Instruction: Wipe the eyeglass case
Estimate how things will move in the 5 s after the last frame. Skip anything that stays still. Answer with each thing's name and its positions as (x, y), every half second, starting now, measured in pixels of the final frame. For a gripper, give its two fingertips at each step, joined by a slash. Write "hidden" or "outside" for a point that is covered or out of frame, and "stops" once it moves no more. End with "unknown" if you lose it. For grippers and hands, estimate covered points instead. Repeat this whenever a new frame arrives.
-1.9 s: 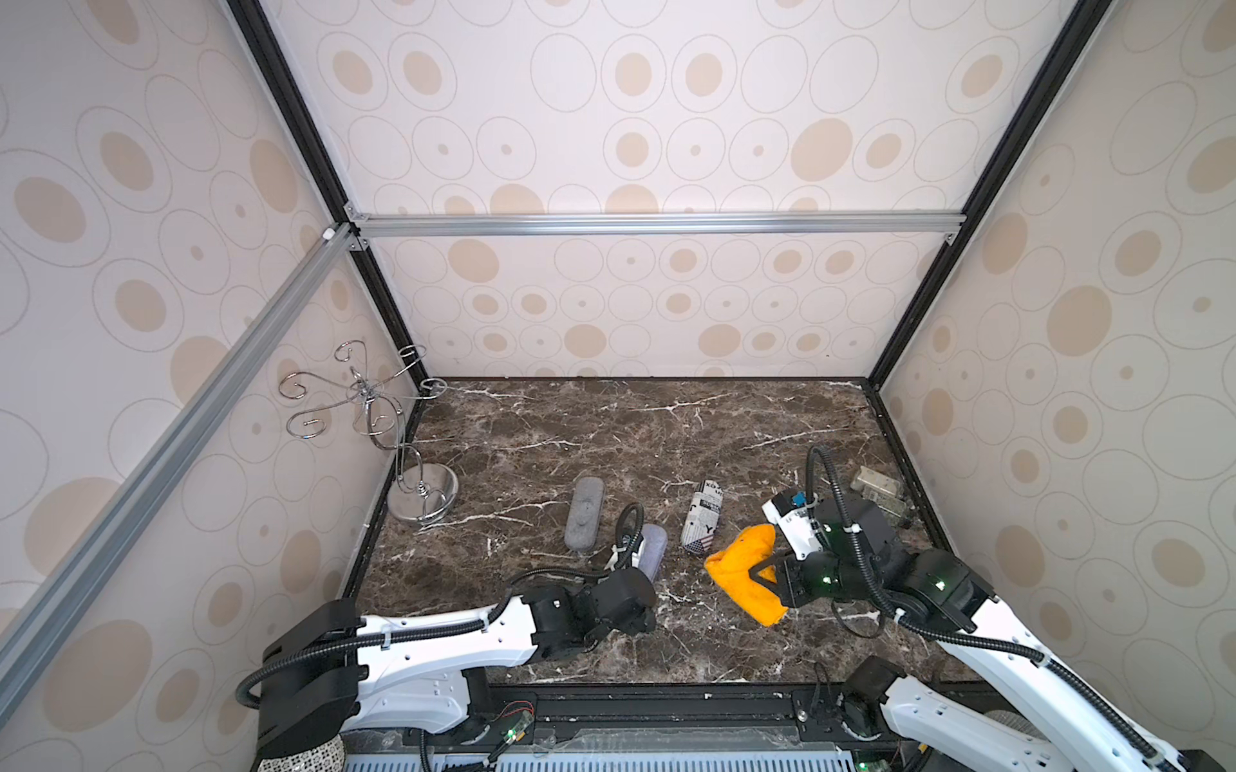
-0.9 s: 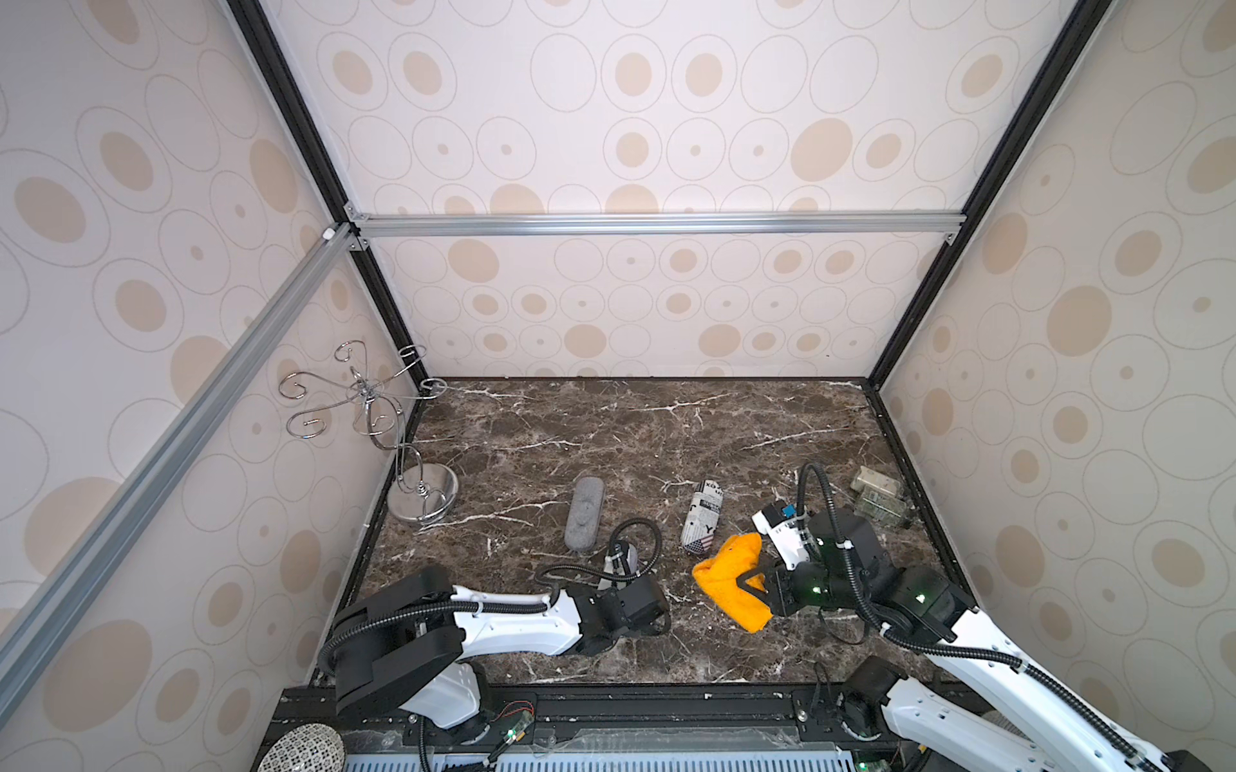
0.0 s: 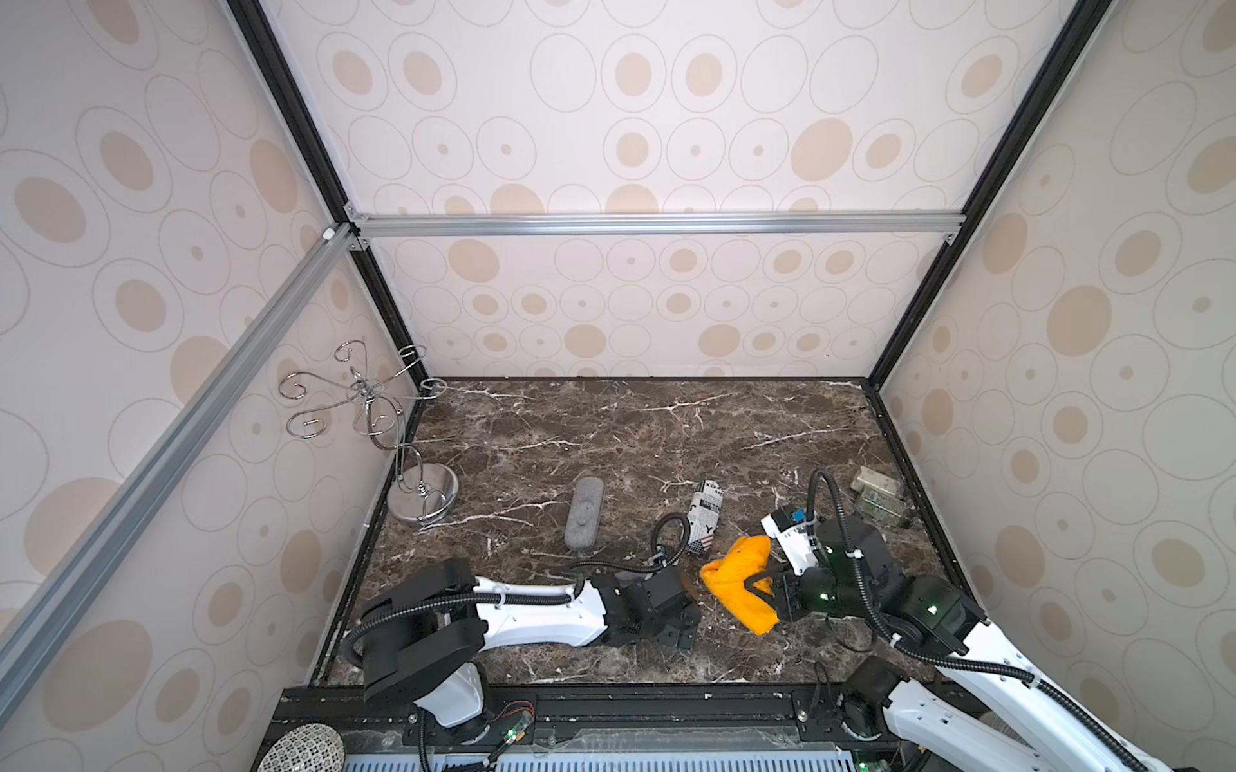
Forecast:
lavender eyeglass case: (637, 585) (638, 585) (632, 585) (627, 585) (626, 584) (640, 585) (665, 589) (673, 589) stops
orange cloth: (742, 583) (743, 586) (742, 589) (741, 590) (739, 589) (726, 578) (704, 565) (694, 575) stops
left gripper: (641, 589)/(684, 600) (649, 582)/(687, 596) (617, 581)/(652, 593) (612, 581)/(643, 596) (611, 581)/(642, 596) (623, 583)/(653, 599) (646, 587)/(673, 605) (653, 587)/(679, 606) stops
right gripper: (744, 579)/(747, 587) (745, 582)/(748, 589) (742, 585)/(745, 593) (741, 587)/(745, 594) (739, 585)/(743, 593) (725, 572)/(730, 580) (701, 558)/(706, 566) (685, 569)/(691, 577) stops

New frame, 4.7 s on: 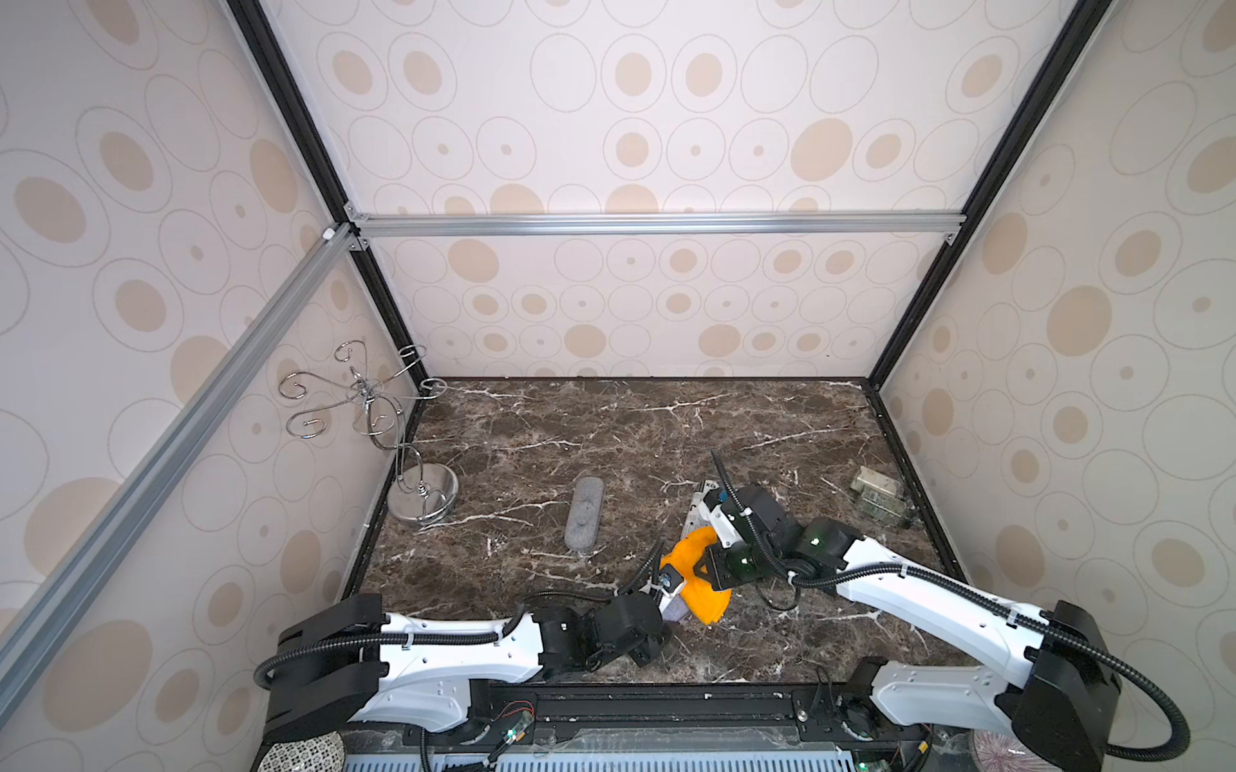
lavender eyeglass case: (680, 593) (678, 593) (678, 593) (682, 583) (688, 566) (688, 560) (688, 557) (690, 553) (693, 550) (698, 548) (706, 549)
orange cloth: (697, 575) (684, 578) (686, 577) (708, 570) (732, 565) (731, 565) (731, 562) (734, 570) (752, 571) (763, 567) (762, 555)
left gripper: (661, 591)/(686, 610) (659, 591)/(684, 610) (659, 591)/(684, 610) (663, 581)/(687, 605) (670, 565)/(693, 594) (672, 562)/(692, 584) (672, 564)/(692, 582) (673, 561)/(693, 579) (676, 558)/(696, 574) (681, 556)/(699, 572) (690, 556)/(705, 573)
right gripper: (693, 567)/(699, 575) (682, 572)/(688, 580) (683, 572)/(689, 579) (706, 565)/(712, 573) (732, 560)/(737, 568) (731, 560)/(736, 567) (730, 559)/(736, 566) (733, 565)/(739, 573) (753, 565)/(759, 573) (763, 561)/(769, 569) (759, 550)/(764, 557)

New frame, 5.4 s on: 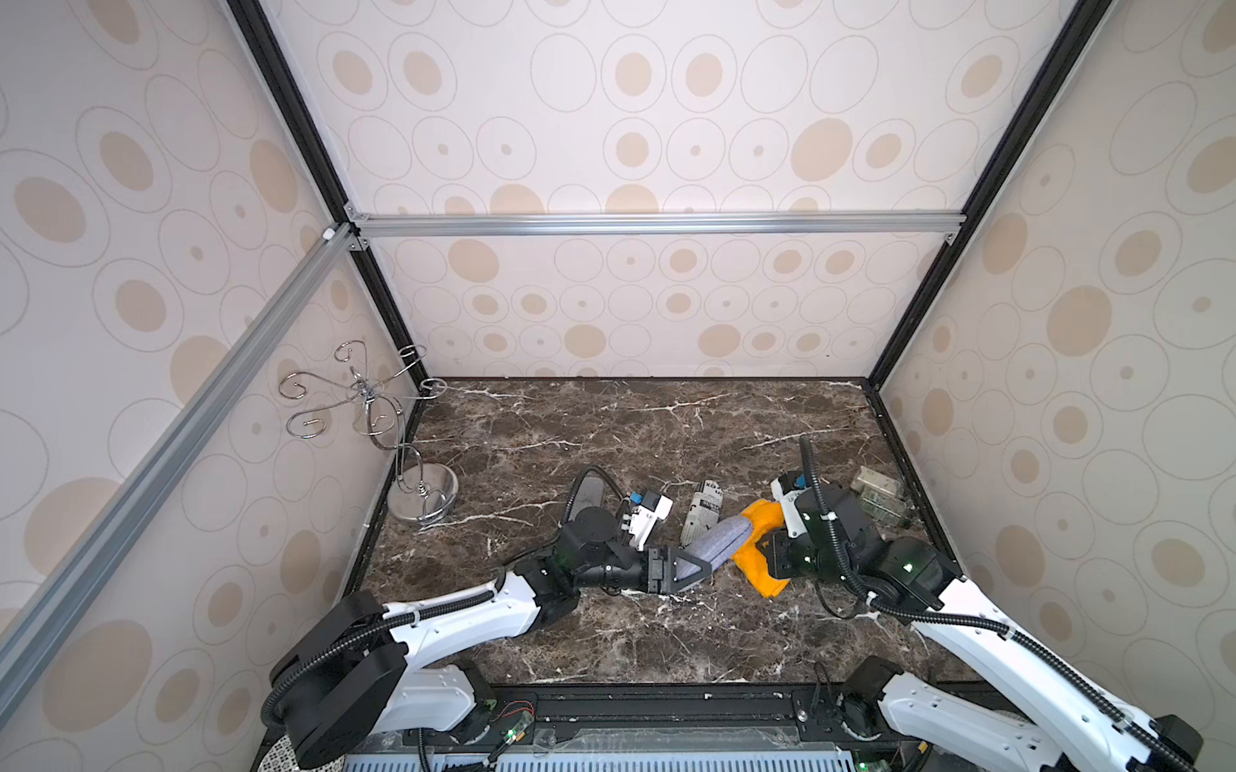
lavender eyeglass case: (713, 550) (711, 550) (711, 553) (710, 556) (707, 572) (723, 594) (728, 602) (728, 611) (710, 617) (708, 613) (707, 594)
orange cloth: (761, 546) (748, 568) (749, 571) (741, 585) (779, 560) (780, 574) (766, 564) (740, 559) (709, 567) (718, 560) (700, 561)
left gripper: (697, 556)/(709, 573) (696, 555)/(710, 574) (697, 558)/(711, 576) (696, 562)/(710, 579) (689, 576)/(705, 598) (702, 592)/(719, 619) (705, 600)/(721, 627) (707, 611)/(730, 632) (691, 617)/(720, 635) (689, 614)/(719, 633) (686, 600)/(716, 615)
right gripper: (755, 540)/(761, 548) (740, 560)/(746, 568) (743, 564)/(748, 572) (734, 575)/(740, 583) (774, 549)/(780, 558) (769, 565)/(775, 572) (757, 557)/(764, 565) (731, 555)/(739, 563) (701, 565)/(710, 572) (715, 554)/(724, 562) (695, 555)/(702, 563)

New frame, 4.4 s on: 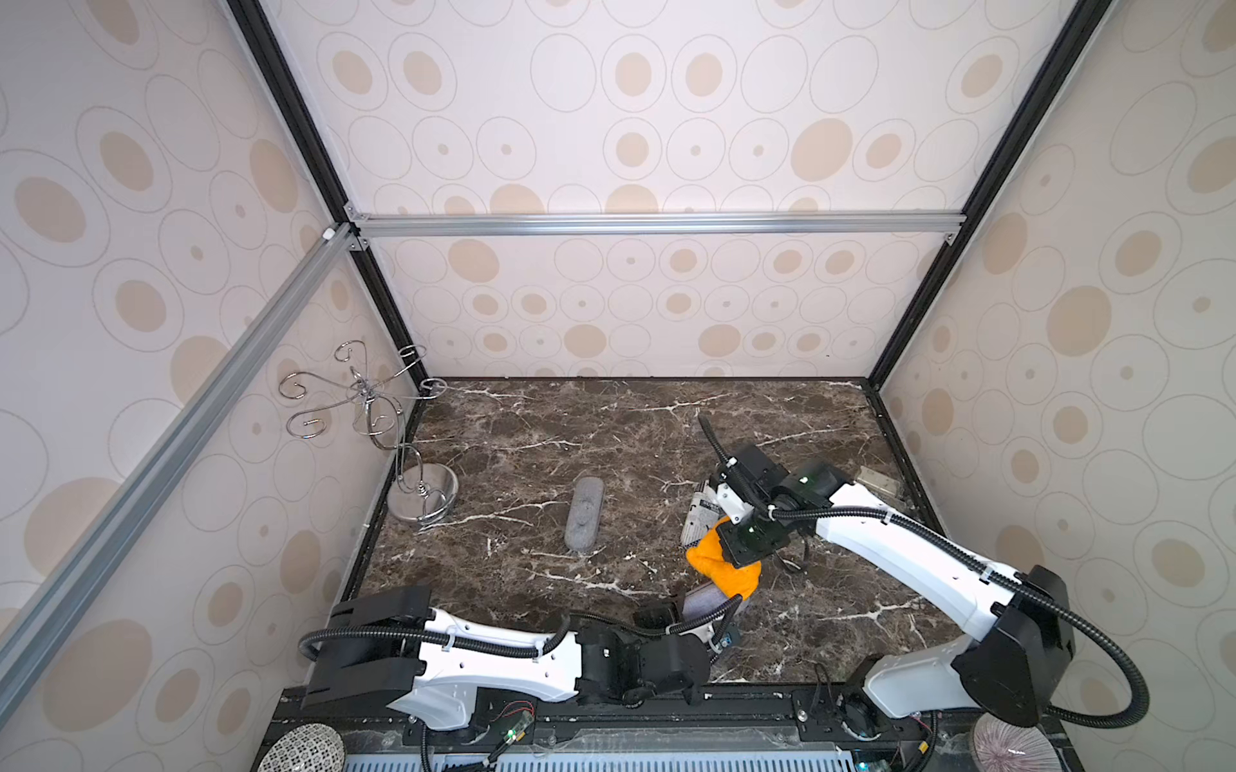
lavender eyeglass case: (707, 616) (711, 602) (691, 564) (675, 531) (668, 522) stops
orange cloth: (724, 560) (691, 560) (734, 568) (767, 576) (759, 579) (759, 581) (759, 583) (757, 587) (755, 587) (729, 584) (721, 581)
left gripper: (689, 616)/(718, 635) (689, 608)/(720, 623) (671, 569)/(701, 583) (656, 536)/(686, 547) (654, 523)/(686, 533) (649, 515)/(682, 525) (645, 513)/(682, 521) (643, 513)/(684, 521) (642, 515)/(684, 524) (592, 511)/(631, 520) (569, 511)/(607, 519)
right gripper: (722, 554)/(732, 562) (686, 554)/(693, 562) (732, 561)/(738, 569) (767, 568)/(773, 576) (759, 572)/(763, 579) (759, 573)/(763, 581) (759, 575)/(763, 583) (757, 577)/(761, 585) (755, 579)/(759, 586) (730, 576)/(734, 584) (721, 574)/(725, 581)

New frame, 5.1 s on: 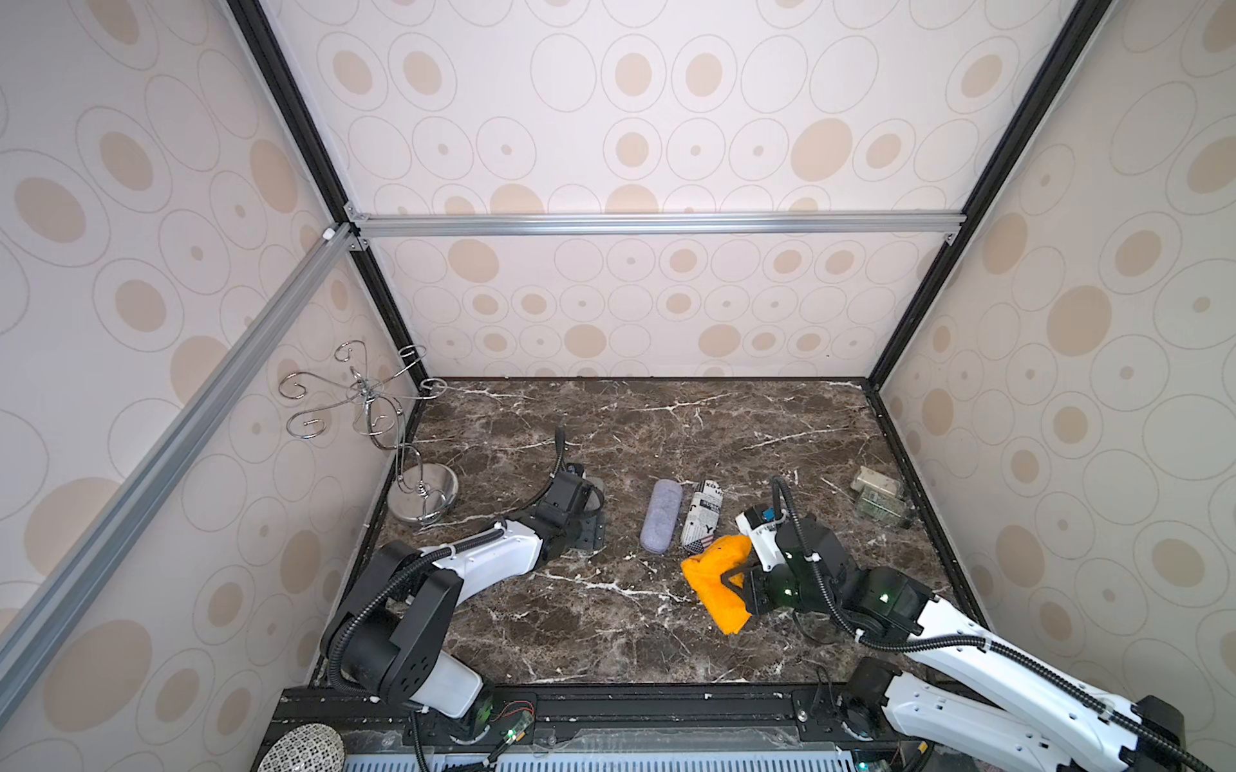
gray eyeglass case: (583, 513) (583, 513) (604, 517) (631, 519) (693, 589) (719, 610) (715, 610) (712, 611) (708, 610) stops
orange cloth: (720, 581) (720, 584) (737, 583) (763, 587) (762, 572) (745, 574) (720, 591) (739, 579) (721, 594) (732, 584) (732, 579)
left gripper: (566, 511)/(605, 519) (569, 513)/(606, 521) (589, 521)/(618, 529) (612, 529)/(639, 538) (671, 591)/(694, 611) (697, 610)/(717, 633) (693, 610)/(713, 633) (691, 611)/(710, 635) (687, 610)/(707, 633) stops
right gripper: (720, 573)/(724, 581) (720, 576)/(724, 584) (738, 576)/(743, 583) (765, 581)/(771, 589) (765, 564)/(771, 572) (745, 567)/(751, 575) (717, 585)/(722, 593) (738, 572)/(744, 580) (714, 589)/(720, 596) (732, 578)/(738, 586) (734, 571)/(739, 579)

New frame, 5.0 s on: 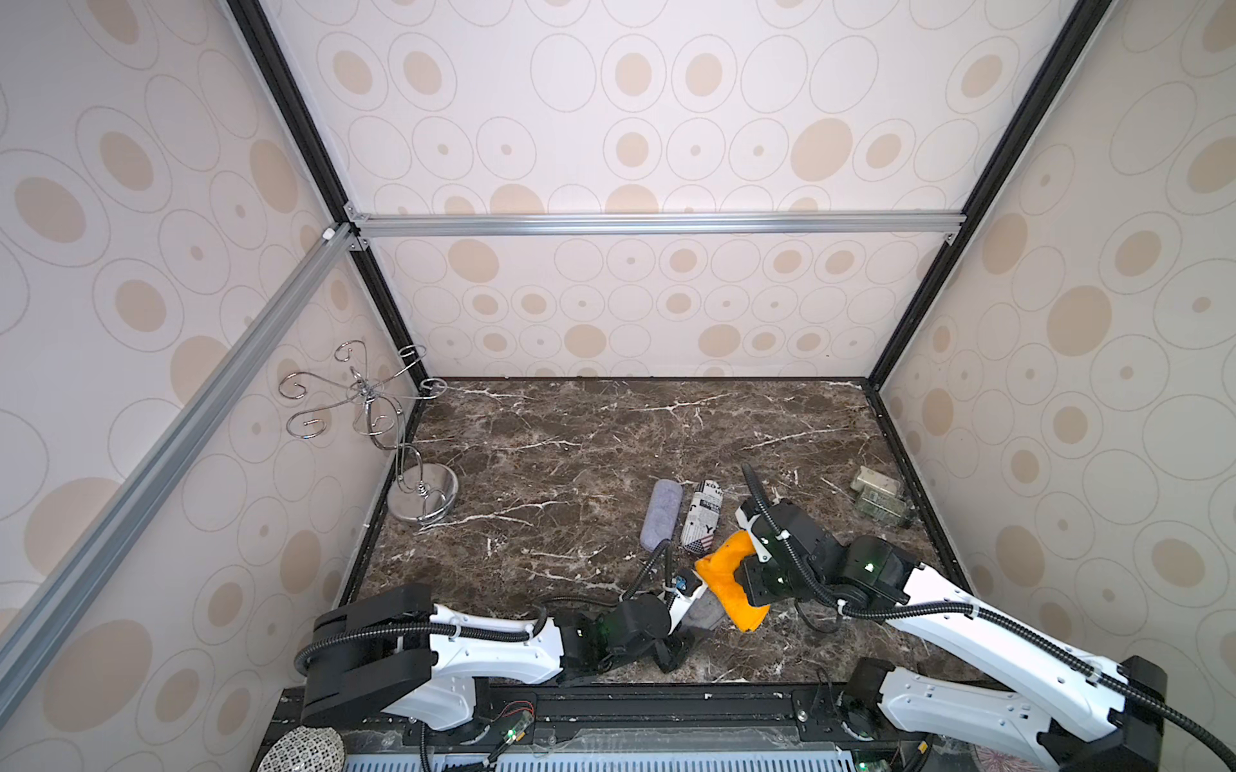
gray eyeglass case: (705, 604) (701, 596) (695, 577) (695, 572) (690, 565) stops
orange cloth: (732, 579) (726, 577) (723, 561) (725, 556) (730, 554) (719, 576) (722, 582) (711, 594) (736, 575) (711, 594) (732, 579)
left gripper: (684, 604)/(703, 627) (680, 596)/(699, 621) (676, 577)/(699, 604) (675, 572)/(695, 599) (670, 565)/(690, 592) (664, 556)/(681, 582) stops
right gripper: (734, 571)/(740, 579) (728, 569)/(734, 577) (718, 555)/(723, 563) (725, 550)/(731, 558) (731, 549)/(737, 556) (720, 571)/(725, 578) (721, 575)/(728, 583) (707, 587)/(715, 594) (728, 567)/(738, 575) (699, 585)/(709, 593) (726, 571)/(736, 579)

